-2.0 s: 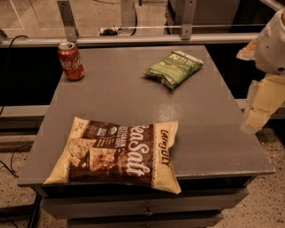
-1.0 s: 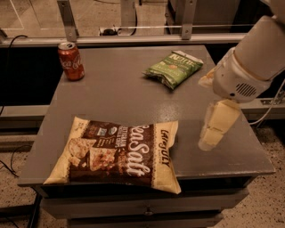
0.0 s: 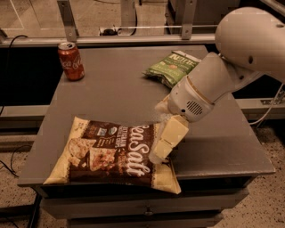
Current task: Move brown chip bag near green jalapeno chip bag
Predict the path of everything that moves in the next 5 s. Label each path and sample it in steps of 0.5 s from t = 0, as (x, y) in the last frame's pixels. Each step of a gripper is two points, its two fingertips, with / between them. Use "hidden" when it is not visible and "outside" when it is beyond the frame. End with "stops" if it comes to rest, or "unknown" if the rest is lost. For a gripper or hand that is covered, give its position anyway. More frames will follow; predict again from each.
brown chip bag: (116, 154) (115, 154) (112, 155) (125, 139) (157, 112) (161, 110) (187, 98) (224, 77) (241, 68) (243, 65) (232, 63)
robot gripper: (154, 160)/(156, 108) (141, 160)/(145, 122) (136, 152)/(141, 136) (147, 134)/(151, 124) (170, 107)/(173, 100) (174, 105)/(177, 98) (199, 95)/(202, 90) (240, 76)/(242, 71) (256, 67)/(258, 63) (255, 64)/(257, 60) (238, 64)/(240, 60)

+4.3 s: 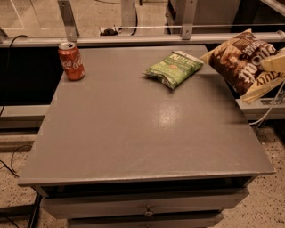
brown chip bag: (247, 65) (236, 64) (225, 62) (216, 60) (214, 60) (191, 57) (175, 55) (178, 58) (184, 60) (184, 62) (185, 65)
green jalapeno chip bag: (174, 69) (173, 69) (172, 69) (171, 69) (171, 69) (154, 72) (147, 73) stops
robot gripper: (261, 64)/(263, 60) (244, 64)/(245, 60) (226, 64)/(228, 60) (211, 64)/(213, 60) (208, 64)/(211, 60) (189, 57)/(192, 52) (176, 53)/(179, 49) (180, 58)/(183, 53) (186, 60)/(188, 55) (188, 63)/(191, 58) (190, 67)/(193, 62)

